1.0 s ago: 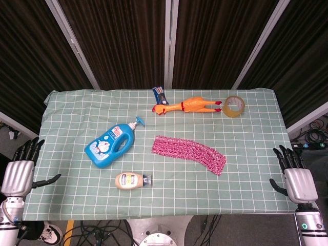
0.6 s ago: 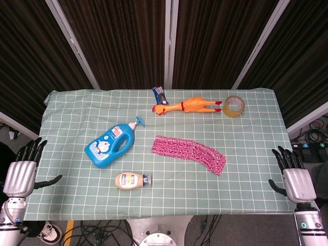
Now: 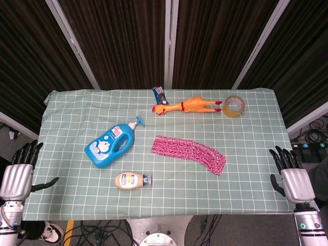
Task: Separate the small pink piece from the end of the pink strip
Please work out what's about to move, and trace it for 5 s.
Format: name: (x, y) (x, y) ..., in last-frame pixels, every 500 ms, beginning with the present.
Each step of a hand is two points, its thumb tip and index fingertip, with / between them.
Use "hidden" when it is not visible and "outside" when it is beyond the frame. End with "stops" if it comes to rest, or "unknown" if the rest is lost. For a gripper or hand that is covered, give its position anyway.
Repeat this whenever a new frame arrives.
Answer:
small pink patterned card: (218, 166) (218, 166) (218, 166) (218, 166) (218, 166) (221, 166) (231, 165) (245, 168) (254, 173) stops
left robot hand: (58, 178)/(43, 143) (59, 180)/(46, 145) (55, 181)/(44, 145) (51, 182)/(43, 147) (56, 184)/(45, 148) (57, 183)/(45, 147) (58, 183)/(47, 147) (59, 182)/(50, 147) (61, 182)/(51, 147) (58, 182)/(48, 146) (56, 182)/(45, 147)
right robot hand: (272, 174)/(270, 150) (270, 178)/(259, 155) (247, 182)/(234, 162) (232, 179)/(221, 165) (229, 177)/(219, 163) (230, 178)/(221, 165) (240, 179)/(231, 165) (253, 182)/(245, 169) (261, 182)/(253, 171) (237, 174)/(227, 161) (232, 174)/(224, 163)

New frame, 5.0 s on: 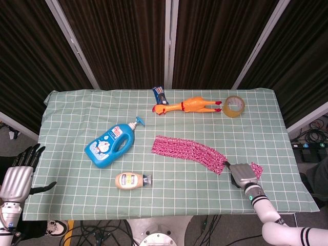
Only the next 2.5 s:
small pink patterned card: (219, 165) (221, 160) (224, 153) (227, 146) (229, 142) (229, 142)
right robot hand: (232, 174)/(224, 163) (235, 171)/(227, 160) (238, 164)/(231, 154) (239, 155)/(234, 145) (242, 148)/(236, 138) (240, 147)/(234, 136)

